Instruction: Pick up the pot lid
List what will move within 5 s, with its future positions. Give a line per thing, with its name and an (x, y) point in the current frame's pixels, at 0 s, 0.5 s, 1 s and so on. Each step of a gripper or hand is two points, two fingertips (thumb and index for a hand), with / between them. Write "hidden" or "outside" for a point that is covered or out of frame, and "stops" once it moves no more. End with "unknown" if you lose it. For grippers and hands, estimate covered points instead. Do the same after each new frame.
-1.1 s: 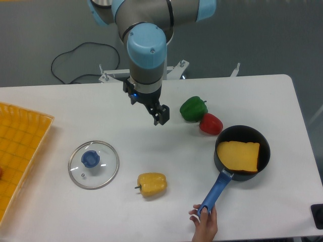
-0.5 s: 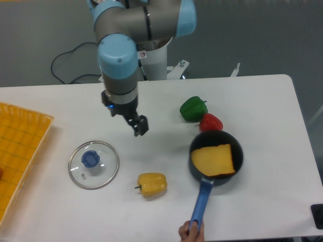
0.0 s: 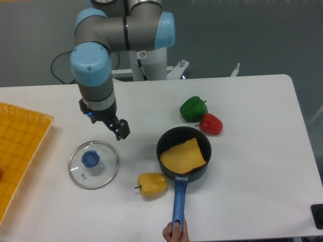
dark saucepan with blue handle: (183, 161) (188, 167) (189, 169) (186, 168) (182, 165) (180, 172) (178, 178) (183, 216) hidden hidden (133, 240)
slice of bread: (183, 157) (189, 162) (190, 163) (187, 162) (182, 160) (179, 168) (177, 173) (180, 212) hidden hidden (138, 240)
yellow bell pepper: (152, 185) (152, 185) (152, 185) (151, 185) (148, 185) (147, 185) (144, 189) stops
human hand: (177, 223)/(184, 218) (181, 226)/(189, 218) (177, 224)/(186, 216) (171, 221)/(180, 214) (171, 225)/(179, 217) (172, 240)/(180, 231) outside outside outside outside outside
gripper: (119, 137)/(96, 122) (100, 150)/(73, 140) (92, 162)/(68, 152) (94, 162)/(70, 152) (103, 157)/(77, 153) (106, 155)/(79, 155) (107, 154)/(80, 156) (104, 158)/(77, 162) (106, 155)/(80, 159) (105, 156)/(80, 161) (103, 157)/(78, 161)

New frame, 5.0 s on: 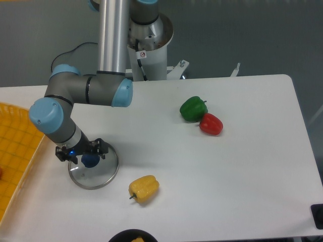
dark saucepan with blue handle: (133, 240) (129, 241) (125, 241) (143, 237) (184, 227) (196, 186) (194, 171) stops
slice of bread: (138, 240) (134, 241) (130, 241) (146, 236) (183, 224) (194, 182) (193, 166) (194, 163) stops
gripper: (103, 157)/(78, 161) (103, 157)/(78, 162) (103, 157)/(78, 163) (114, 152)/(92, 167) (111, 155)/(88, 170) (108, 155)/(86, 170) (106, 155)/(86, 168) (105, 157)/(90, 167) (102, 161)/(94, 167) (98, 159)/(90, 163) (103, 155)/(94, 157)

